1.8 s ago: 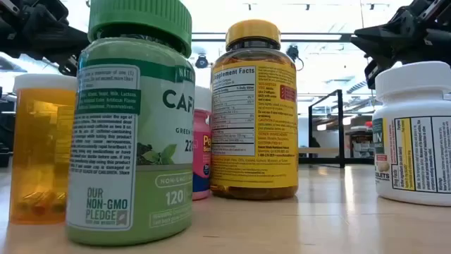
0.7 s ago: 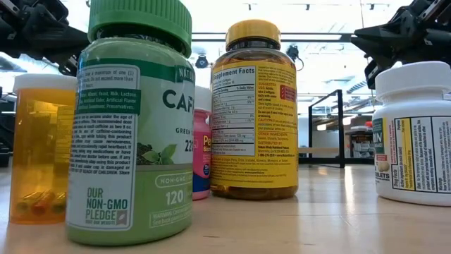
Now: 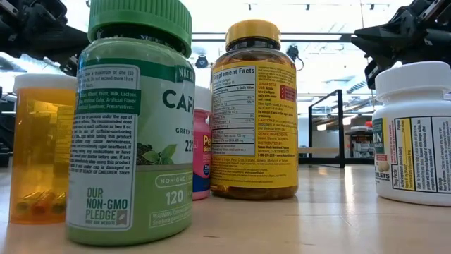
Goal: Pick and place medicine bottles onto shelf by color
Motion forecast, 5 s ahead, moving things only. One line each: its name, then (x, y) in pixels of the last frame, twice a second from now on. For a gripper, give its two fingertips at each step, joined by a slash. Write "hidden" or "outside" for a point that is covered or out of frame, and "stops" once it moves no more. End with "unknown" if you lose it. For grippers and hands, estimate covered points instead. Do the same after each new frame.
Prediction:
robot's left gripper: (93, 40)/(91, 38) outside outside outside outside (111, 7)/(109, 0) (109, 2)/outside outside outside outside outside
robot's right gripper: (354, 34)/(351, 40) (354, 34)/(351, 40) (354, 34)/(351, 40) (346, 41)/(344, 46) (345, 35)/(343, 40) (348, 25)/(345, 31) (349, 21)/(346, 27) (347, 26)/(345, 33) (347, 28)/(345, 34) (348, 24)/(347, 30) (349, 23)/(347, 29)

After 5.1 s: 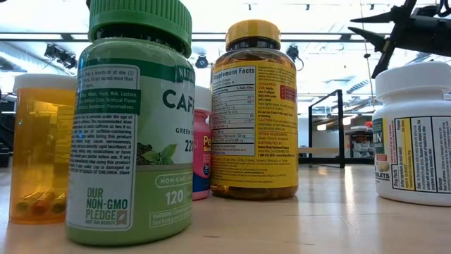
robot's left gripper: outside outside outside outside (107, 5)/outside (116, 41)/(101, 21) (102, 54)/(80, 34) (95, 68)/(69, 53) (88, 91)/(53, 77) (109, 99)/(72, 89) (106, 107)/(70, 99)

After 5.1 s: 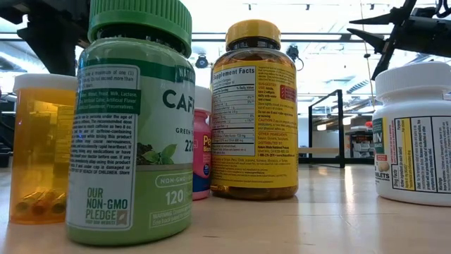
robot's left gripper: (105, 107)/(72, 100) (104, 106)/(77, 100) (153, 83)/(141, 73) (199, 90)/(195, 84) (205, 94)/(213, 90) (196, 95)/(212, 92) (195, 99)/(213, 97) (194, 101)/(212, 99) (187, 106)/(207, 106) (183, 108)/(210, 109) (182, 108)/(210, 109)

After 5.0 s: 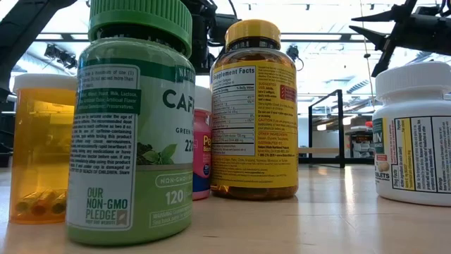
robot's left gripper: (182, 108)/(210, 109) (185, 105)/(209, 108) (187, 103)/(209, 108) (203, 101)/(222, 105) (217, 108)/(218, 120) (218, 115)/(212, 131) (212, 114)/(206, 130) (220, 103)/(222, 117) (224, 53)/(227, 45) outside (157, 19)/outside

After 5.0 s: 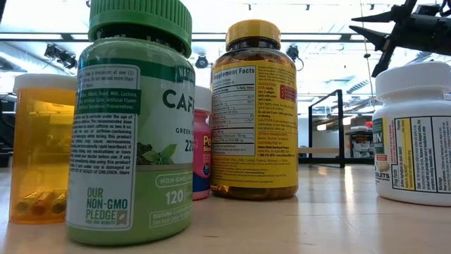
robot's left gripper: (157, 18)/outside (168, 53)/(109, 7) (164, 93)/(103, 67) (159, 108)/(115, 94) (167, 95)/(137, 84) (207, 82)/(218, 72) (224, 72)/(240, 59) (219, 103)/(231, 99) (223, 101)/(222, 104) (220, 110)/(216, 112) (218, 114)/(215, 116)
robot's right gripper: (351, 20)/(349, 26) (351, 21)/(349, 27) (350, 23)/(348, 29) (350, 23)/(348, 29) (350, 22)/(348, 28) (350, 24)/(348, 29) (350, 29)/(349, 34) stops

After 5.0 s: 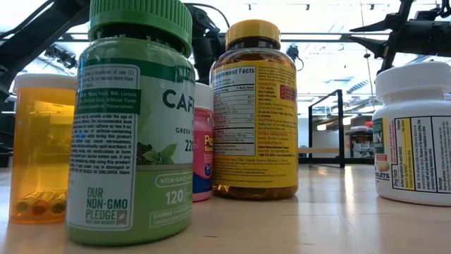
robot's left gripper: (218, 114)/(215, 116) (217, 112)/(215, 115) (218, 100)/(219, 103) (223, 95)/(231, 100) (216, 97)/(221, 103) (218, 97)/(224, 102) (212, 98)/(218, 105) (206, 101)/(210, 108) (213, 98)/(219, 101) (228, 52)/(231, 35) (238, 0)/outside
robot's right gripper: (350, 31)/(349, 36) (350, 31)/(349, 36) (350, 31)/(349, 37) (350, 31)/(349, 37) (350, 30)/(349, 36) (350, 30)/(349, 36) (350, 30)/(349, 36) (350, 30)/(349, 36) (350, 30)/(349, 35) (350, 27)/(349, 32) outside

